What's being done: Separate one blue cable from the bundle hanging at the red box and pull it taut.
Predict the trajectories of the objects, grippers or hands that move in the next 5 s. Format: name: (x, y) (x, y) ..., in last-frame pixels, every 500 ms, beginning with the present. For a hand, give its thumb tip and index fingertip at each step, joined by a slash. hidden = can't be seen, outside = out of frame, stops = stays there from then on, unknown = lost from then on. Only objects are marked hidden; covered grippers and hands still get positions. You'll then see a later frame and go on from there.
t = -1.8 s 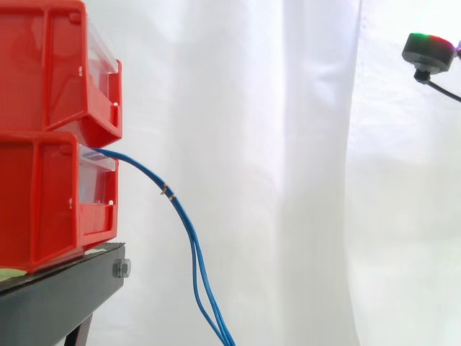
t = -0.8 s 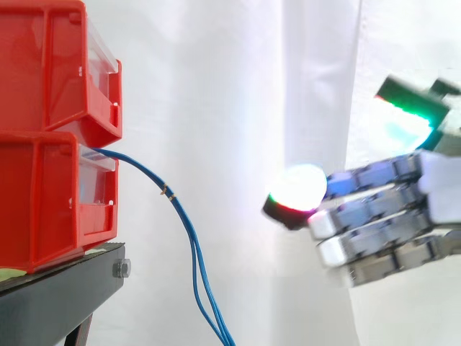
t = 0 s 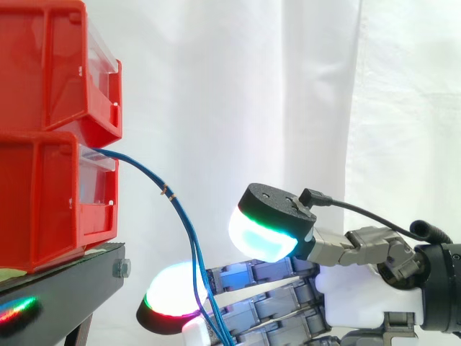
blue cable: (187, 221) (187, 221) (191, 221) (195, 223) (218, 226) (224, 227) (224, 227) (232, 231) (244, 235) (253, 236) (262, 236)
blue cable: (189, 228) (189, 228) (192, 230) (196, 230) (218, 231) (223, 231) (224, 230) (230, 230) (238, 230) (245, 229) (252, 227)
blue cable with tan band: (187, 223) (187, 223) (192, 223) (196, 225) (219, 228) (224, 228) (224, 227) (230, 228) (240, 229) (247, 228) (254, 227)
five-fingered robot hand: (254, 241)/(174, 287) (243, 216)/(164, 273) (236, 187)/(150, 254) (233, 180)/(158, 250) (239, 163)/(178, 226) (242, 166)/(189, 225) (244, 176)/(197, 232) (240, 165)/(194, 219) (236, 151)/(190, 201) (239, 153)/(191, 197) (241, 155)/(193, 192)

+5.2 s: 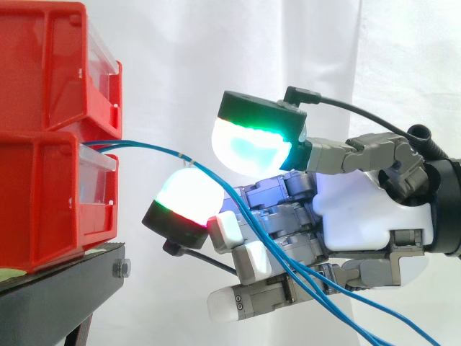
blue cable: (265, 236) (270, 218) (284, 180) (282, 154) (288, 169) (283, 149) (279, 139) (285, 144) (289, 154) (293, 159) (292, 161)
blue cable: (255, 226) (262, 212) (284, 185) (284, 157) (292, 183) (285, 151) (285, 145) (285, 146) (289, 158) (294, 170) (293, 169)
blue cable with tan band: (257, 226) (264, 210) (282, 174) (284, 153) (294, 179) (284, 149) (285, 143) (285, 145) (290, 155) (296, 172) (293, 164)
five-fingered robot hand: (242, 156)/(193, 190) (245, 149)/(208, 169) (270, 136)/(225, 149) (264, 102)/(230, 143) (264, 121)/(234, 141) (268, 119)/(236, 142) (269, 114)/(237, 139) (270, 115)/(239, 140) (272, 118)/(241, 139) stops

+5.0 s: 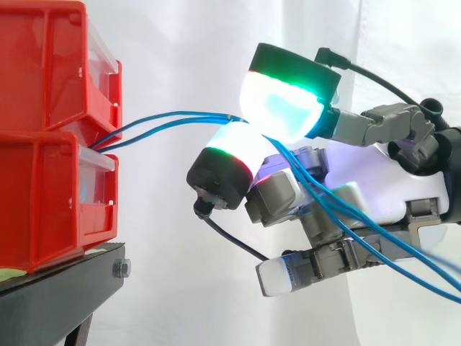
blue cable: (292, 161) (292, 163) (292, 163) (284, 143) (281, 133) (281, 133) (284, 143) (283, 154) (282, 156) (282, 157) (284, 163)
blue cable: (293, 169) (269, 160) (290, 182) (285, 157) (292, 169) (292, 180) (290, 161) (289, 161) (291, 164) (291, 166) (293, 171)
blue cable with tan band: (293, 164) (287, 180) (297, 172) (285, 151) (291, 161) (296, 170) (290, 158) (289, 160) (290, 161) (290, 162) (292, 168)
five-fingered robot hand: (272, 120)/(242, 141) (272, 119)/(243, 133) (272, 119)/(243, 133) (272, 120)/(244, 134) (273, 122)/(244, 136) (273, 123)/(244, 136) (274, 124)/(245, 142) (254, 116)/(243, 148) (255, 121)/(243, 151) (263, 125)/(243, 151) (264, 127)/(244, 155)

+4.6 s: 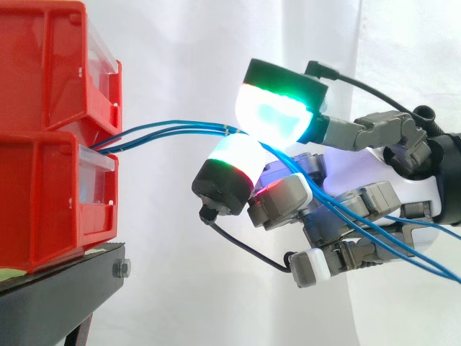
blue cable: (282, 157) (285, 164) (287, 171) (290, 177) (290, 182) (290, 182) (290, 185) stops
blue cable: (291, 166) (293, 172) (295, 179) (296, 184) (295, 187) (300, 193) (301, 196) (300, 196) (300, 195) (299, 194) (297, 191)
blue cable with tan band: (290, 162) (293, 169) (295, 177) (296, 183) (295, 186) (300, 192) (301, 194) (292, 186) (281, 176) (274, 170) (274, 171)
five-fingered robot hand: (265, 125)/(243, 151) (264, 127)/(244, 156) (264, 130)/(246, 161) (261, 133)/(247, 166) (252, 141)/(245, 171) (254, 141)/(246, 170) (249, 140)/(243, 172) (250, 138)/(243, 172) (253, 136)/(244, 170) stops

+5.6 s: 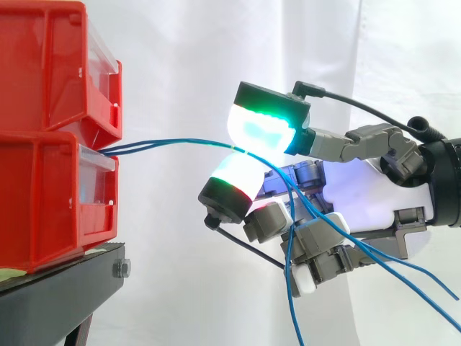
blue cable: (292, 185) (294, 180) (297, 187) (284, 213) (285, 212) (298, 187) (298, 189) (295, 188) (283, 179) (279, 179) (284, 181)
blue cable: (300, 197) (299, 188) (301, 196) (274, 200) (281, 204) (300, 197) (288, 200) (274, 202) (249, 199) (218, 197) (219, 196)
blue cable with tan band: (274, 169) (281, 165) (282, 165) (260, 178) (262, 175) (264, 164) (230, 189) (206, 208) (214, 201) (205, 202) (202, 202)
five-fingered robot hand: (256, 137)/(243, 169) (274, 136)/(244, 164) (281, 140)/(243, 164) (280, 145)/(228, 174) (259, 136)/(227, 178) (257, 134)/(230, 175) (259, 134)/(229, 175) (260, 137)/(228, 175) (261, 151)/(230, 177) (257, 152)/(232, 179) (252, 145)/(235, 178)

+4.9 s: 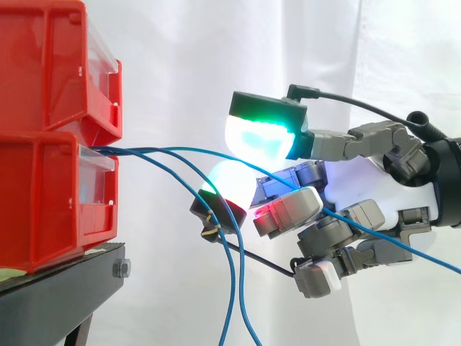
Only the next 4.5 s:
blue cable: (284, 181) (284, 181) (283, 179) (287, 182) (278, 174) (282, 174) (297, 186) (293, 181) (295, 184) (296, 185)
five-fingered robot hand: (253, 147)/(235, 178) (249, 135)/(236, 178) (251, 145)/(237, 178) (253, 146)/(237, 177) (256, 143)/(237, 172) (256, 139)/(239, 166) (255, 132)/(239, 163) (253, 129)/(238, 164) (253, 135)/(240, 166) (252, 138)/(241, 167)

